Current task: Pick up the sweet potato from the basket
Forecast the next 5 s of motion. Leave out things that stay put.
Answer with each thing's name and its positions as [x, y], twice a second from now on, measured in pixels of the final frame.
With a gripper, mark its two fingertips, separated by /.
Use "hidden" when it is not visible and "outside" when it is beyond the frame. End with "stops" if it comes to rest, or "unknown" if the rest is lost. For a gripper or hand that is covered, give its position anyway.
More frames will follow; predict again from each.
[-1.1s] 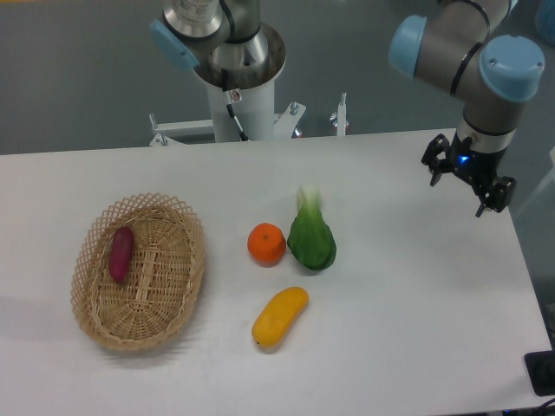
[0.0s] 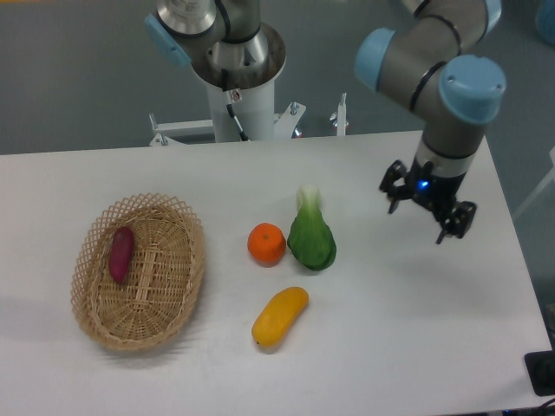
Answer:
purple sweet potato: [121, 254] [121, 254] [121, 254] [121, 254] [121, 254] [121, 254] [126, 256] [131, 258] [168, 266] [234, 270] [316, 250]
gripper: [442, 238]/[397, 210] [367, 256]/[320, 233] [265, 265]/[222, 242] [174, 268]/[130, 245] [144, 270]/[100, 253] [145, 271]/[99, 260] [132, 270]/[113, 265] [121, 267]/[119, 266] [162, 272]/[159, 272] [236, 288]/[233, 288] [314, 265]/[311, 265]

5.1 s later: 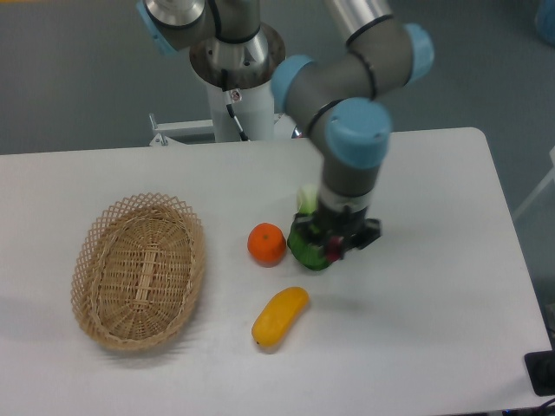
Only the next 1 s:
purple sweet potato: [335, 245] [397, 219] [440, 202]
gripper: [331, 254]/[328, 254] [399, 222]/[396, 221] [446, 210]/[443, 209]

